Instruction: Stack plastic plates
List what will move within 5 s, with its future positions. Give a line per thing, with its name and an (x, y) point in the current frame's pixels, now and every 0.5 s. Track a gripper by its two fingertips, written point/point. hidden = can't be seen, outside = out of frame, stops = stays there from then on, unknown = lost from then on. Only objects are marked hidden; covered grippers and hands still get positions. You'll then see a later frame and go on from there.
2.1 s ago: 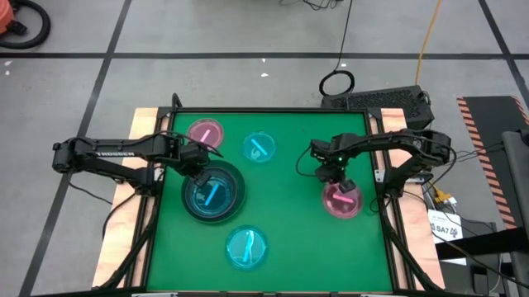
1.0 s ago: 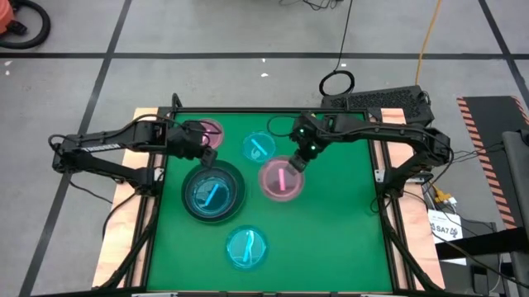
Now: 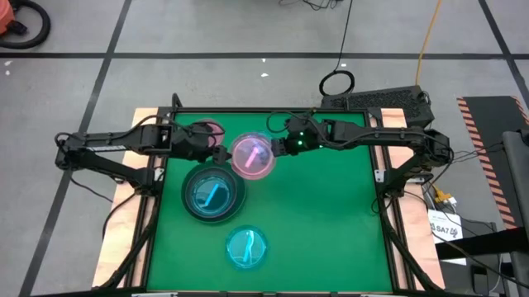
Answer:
pink plastic plate: (252, 156) (250, 151) (240, 162) (230, 172) (220, 183) (212, 185) (209, 191) stops
robot's left gripper: (220, 152)/(232, 156) (229, 154)/(235, 155) (234, 154)/(235, 154) (222, 160)/(223, 160) (205, 175)/(205, 176) (201, 173)/(201, 173) (200, 175)/(200, 177) (203, 166)/(205, 175) (211, 166)/(214, 172) (202, 156)/(206, 161) (201, 155)/(204, 160)
robot's right gripper: (271, 148)/(271, 148) (270, 144)/(270, 144) (270, 143)/(271, 142) (268, 149)/(279, 147) (271, 159)/(283, 155) (271, 167)/(283, 161) (272, 169)/(284, 163) (274, 162)/(286, 158) (269, 150)/(280, 150) (268, 150)/(276, 150) (272, 149)/(273, 149)

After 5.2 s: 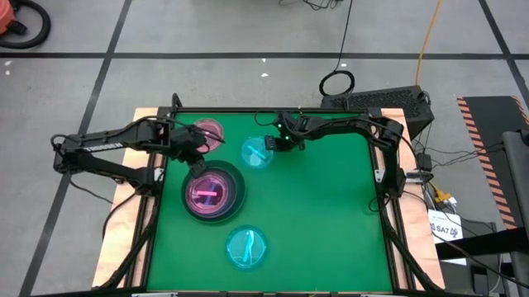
blue plastic plate: (257, 153) (253, 154) (248, 165) (244, 172) (242, 172) (240, 170) (232, 174) (223, 178) (211, 185) (204, 192) (209, 193)
robot's left gripper: (201, 155)/(204, 160) (198, 149)/(204, 156) (196, 133)/(208, 142) (198, 134)/(209, 141) (214, 148)/(222, 154) (222, 152)/(229, 157) (226, 154)/(228, 156) (221, 156)/(221, 157) (207, 164)/(207, 164) (204, 172)/(204, 174) (210, 152)/(212, 162)
robot's right gripper: (272, 150)/(272, 150) (272, 147)/(272, 147) (269, 159)/(269, 159) (265, 168)/(265, 168) (264, 168)/(264, 168) (262, 165)/(262, 165) (261, 164)/(262, 164) (263, 169)/(270, 168) (265, 183)/(275, 178) (265, 190)/(275, 185) (265, 190)/(275, 185)

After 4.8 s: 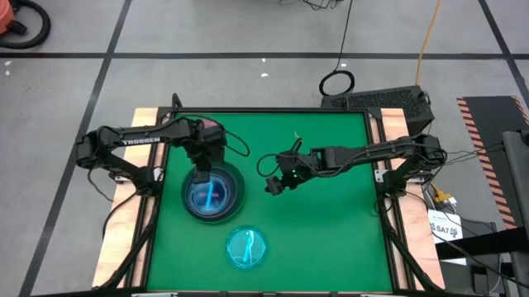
pink plastic plate: (205, 134) (205, 134) (204, 136) (204, 136) (204, 137) (204, 136) (205, 136) (207, 148) (210, 163) (212, 178) (211, 185)
robot's left gripper: (209, 166)/(209, 172) (206, 135)/(210, 142) (208, 140)/(211, 147) (212, 143)/(216, 151) (216, 146)/(219, 151) (216, 144)/(217, 147) (214, 148)/(214, 148) (213, 149)/(213, 149) (211, 175)/(211, 175) (214, 198)/(214, 198) (212, 204)/(215, 210)
robot's right gripper: (265, 190)/(275, 185) (266, 194)/(276, 190) (266, 197)/(276, 192) (266, 197)/(276, 192) (267, 197)/(277, 192) (268, 198)/(277, 192) (268, 198)/(277, 192) (268, 197)/(278, 191) (268, 196)/(278, 190) (271, 213)/(279, 205) (277, 230)/(284, 221)

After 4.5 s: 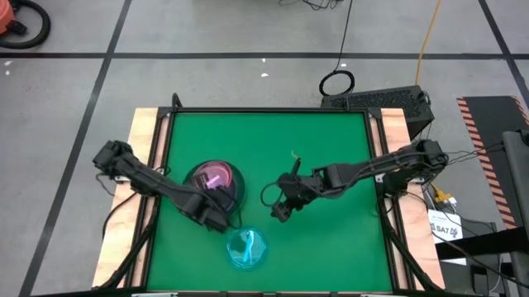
pink plastic plate: (212, 178) (211, 185) (209, 191) stops
blue plastic plate: (246, 247) (246, 247) (246, 247) (246, 247) (246, 248) (243, 248) (229, 231) (213, 200) (211, 198) stops
robot's left gripper: (214, 198)/(214, 198) (212, 204)/(215, 210) (219, 209)/(226, 221) (214, 216)/(221, 229) (212, 220)/(219, 233) (212, 219)/(219, 232) (206, 204)/(213, 219) (198, 180)/(204, 195) (193, 157)/(197, 174) (193, 154)/(197, 170) (175, 134)/(177, 148)
robot's right gripper: (271, 213)/(279, 205) (277, 230)/(284, 221) (271, 237)/(278, 229) (262, 243)/(270, 236) (257, 245)/(263, 240) (259, 241)/(259, 240) (246, 222)/(246, 222) (230, 189)/(230, 189) (221, 179)/(221, 179) (224, 184)/(226, 184) (228, 186)/(235, 185)

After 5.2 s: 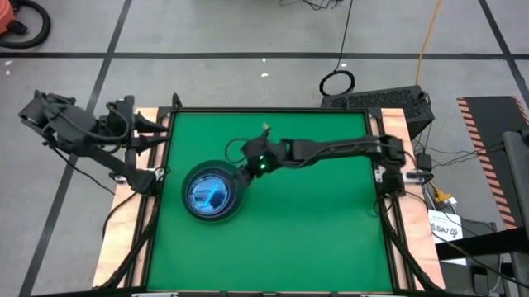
robot's left gripper: (172, 132)/(173, 140) (196, 133)/(196, 133) (222, 134)/(222, 134) (215, 144)/(215, 144) (207, 153)/(207, 153) (209, 162)/(209, 162) (211, 170)/(211, 170) (208, 169)/(208, 170) (208, 174)/(208, 174) stops
robot's right gripper: (232, 178)/(237, 174) (266, 157)/(266, 157) (297, 153)/(297, 153) (310, 167)/(310, 167) (314, 176)/(314, 176) (316, 175)/(316, 175) (317, 180)/(317, 180) (320, 183)/(320, 183) (326, 181)/(326, 181) (330, 178)/(330, 178) (330, 177)/(330, 177)

